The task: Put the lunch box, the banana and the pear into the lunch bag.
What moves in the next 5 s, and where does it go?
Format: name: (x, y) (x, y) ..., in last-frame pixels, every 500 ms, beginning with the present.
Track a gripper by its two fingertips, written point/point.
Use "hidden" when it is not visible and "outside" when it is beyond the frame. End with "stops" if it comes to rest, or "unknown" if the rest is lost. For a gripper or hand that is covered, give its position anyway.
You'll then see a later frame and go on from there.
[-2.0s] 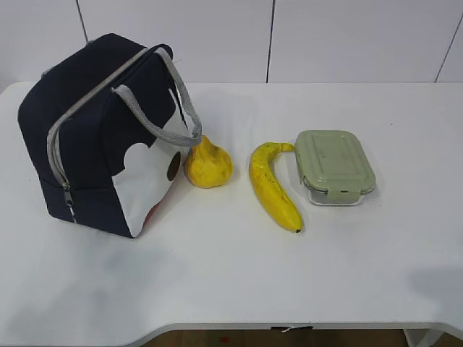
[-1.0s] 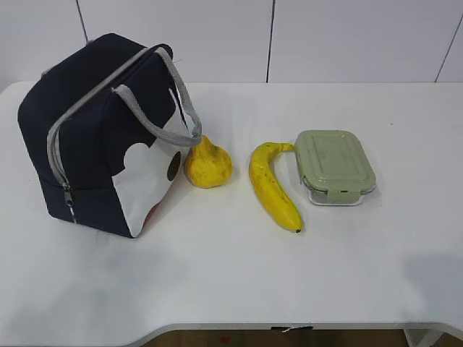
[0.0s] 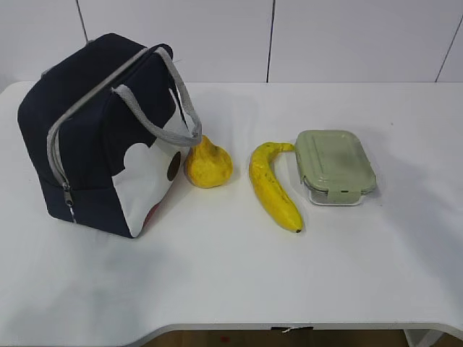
robot's right gripper: outside (417, 71)/(446, 79) (369, 120)/(402, 127) (365, 117)/(398, 124) (369, 122)/(393, 134) (359, 151)/(380, 163) (349, 157)/(368, 169) (354, 151)/(371, 165) (353, 148)/(369, 163) (352, 149)/(369, 163) (346, 151)/(362, 166)

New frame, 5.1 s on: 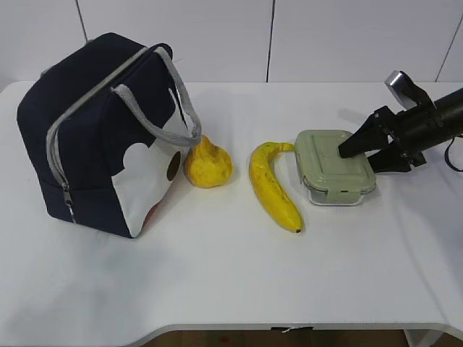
navy lunch bag: (106, 136) (106, 136) (106, 136) (106, 136) (106, 136) (106, 136) (106, 136) (106, 136) (105, 135) (105, 135) (111, 128)
green-lidded lunch box: (336, 167) (331, 166) (331, 166) (332, 164) (334, 157) (340, 134) (343, 122) (344, 123) (344, 123) (344, 123) (343, 110)
robot's left gripper: outside outside outside outside outside outside outside outside/(10, 45) (52, 53)/(74, 49) (78, 72)/(84, 71) (90, 62)/(90, 61)
robot's right gripper: (344, 153)/(360, 168) (343, 152)/(355, 164) (343, 152)/(354, 163) (343, 152)/(354, 163) (346, 143)/(358, 155) (353, 111)/(366, 125) (355, 105)/(368, 120) (355, 106)/(368, 120) (355, 106)/(368, 120) (355, 106)/(368, 120) (357, 92)/(370, 110)

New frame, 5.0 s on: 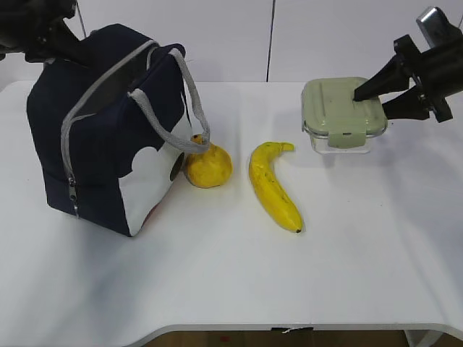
navy lunch bag: (111, 129) (113, 116) (131, 119) (138, 119) (145, 119) (145, 119) (137, 117) (134, 117) (151, 121) (139, 122) (111, 124)
green-lidded lunch box: (344, 115) (322, 64) (248, 40) (218, 67) (188, 95) (164, 114) (150, 124) (142, 133) (155, 142) (150, 145) hidden
robot's left gripper: (91, 63)/(91, 63) (102, 46)/(102, 46) (129, 48)/(129, 48) (141, 50)/(141, 49) (145, 44)/(145, 44) (145, 43)/(145, 43) (147, 41)/(147, 41) (147, 41)/(147, 41) (143, 40)/(143, 40) (104, 46)/(104, 45) (77, 53)/(77, 53)
robot's right gripper: (357, 96)/(369, 113) (341, 36)/(355, 58) (265, 14)/(283, 40) (218, 51)/(237, 72) (195, 60)/(216, 76) (145, 95)/(167, 108) (143, 105)/(165, 117) (133, 94)/(156, 108) (124, 92)/(154, 108) (118, 34)/(150, 52) outside/(216, 3)

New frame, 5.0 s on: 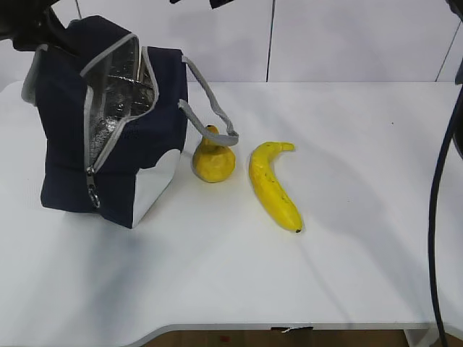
yellow banana: (273, 187) (273, 187) (273, 187) (273, 187) (273, 187) (273, 187) (275, 187) (282, 157) (294, 97) (217, 62) (142, 64)
robot's left gripper: (77, 53)/(77, 53) (75, 54)/(75, 54) (71, 56)/(71, 56) (70, 56)/(71, 56) (70, 56)/(71, 56) (70, 55)/(70, 55) (71, 55)/(71, 55) (71, 55)/(71, 55) (71, 54)/(71, 54) (80, 50)/(80, 50) (85, 47)/(85, 47)
robot's right gripper: outside/(216, 3) (218, 41)/(253, 39) (263, 130)/(296, 120) (256, 170)/(287, 160) (253, 190)/(283, 180) (250, 187)/(276, 178) (255, 184)/(271, 179) (264, 162)/(279, 155) (275, 93)/(292, 86) (201, 48)/(221, 47) (117, 38)/(137, 43)

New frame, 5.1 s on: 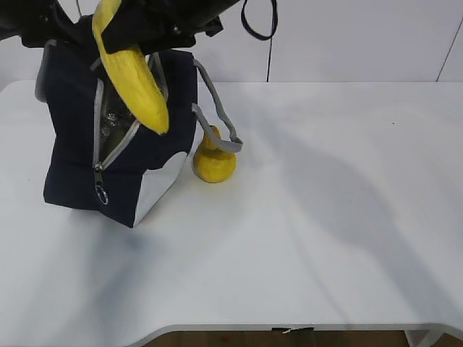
navy lunch bag: (119, 122) (120, 121) (120, 121) (111, 123) (98, 127) (86, 132) (85, 133) (85, 134) (85, 133) (86, 133) (91, 132)
yellow banana: (130, 65) (127, 99) (123, 120) (106, 137) hidden hidden hidden hidden hidden hidden hidden
yellow pear: (214, 157) (214, 157) (214, 157) (214, 157) (214, 157) (214, 157) (214, 157) (214, 157) (214, 157) (219, 147) (229, 102)
robot's left gripper: (86, 47)/(86, 47) (87, 46)/(87, 46) (88, 46)/(88, 46) (74, 53)/(74, 53) (54, 58)/(54, 58) (31, 68)/(31, 68) (32, 79)/(32, 79) (37, 78)/(37, 78) (40, 77)/(40, 77) (42, 77)/(42, 77) (56, 72)/(56, 72)
robot's right gripper: (112, 43)/(131, 49) (113, 85)/(131, 90) (108, 85)/(135, 92) (135, 37)/(166, 39) (191, 55)/(221, 53) (221, 121)/(247, 113) (208, 133)/(234, 126) (201, 135)/(227, 128) (200, 143)/(221, 138) (207, 143)/(220, 139) (233, 76)/(247, 71)

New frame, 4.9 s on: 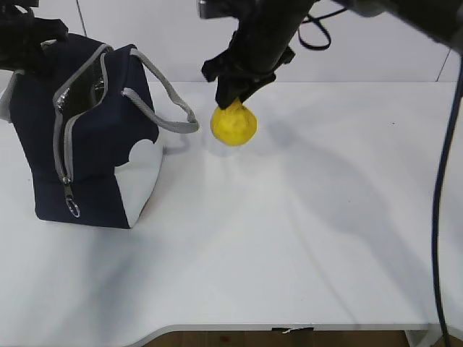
navy lunch bag: (88, 133) (102, 128) (127, 129) (130, 124) (122, 124) (114, 123) (118, 116) (123, 110) (137, 90) (204, 105) (271, 128)
yellow pear: (233, 120) (216, 47) (150, 45) (146, 107) (137, 121) (128, 116) (131, 110) (134, 104) (143, 83) (207, 96) (271, 122)
robot's left gripper: (51, 76)/(51, 76) (82, 57)/(82, 57) (120, 52)/(120, 52) (115, 44)/(115, 44) (99, 50)/(99, 50) (91, 53)/(91, 53) (90, 53)/(90, 53) (93, 52)/(93, 52) (120, 20)/(120, 20) (190, 25)/(190, 25) (248, 53)/(248, 53)
robot's right gripper: (226, 101)/(240, 97) (212, 22)/(228, 21) (142, 11)/(160, 10) (141, 92)/(159, 89) (147, 47)/(179, 42) (182, 63)/(216, 64) (171, 97)/(195, 100) (180, 97)/(181, 97) (195, 35)/(196, 35) (259, 52)/(259, 52) (326, 72)/(327, 72)

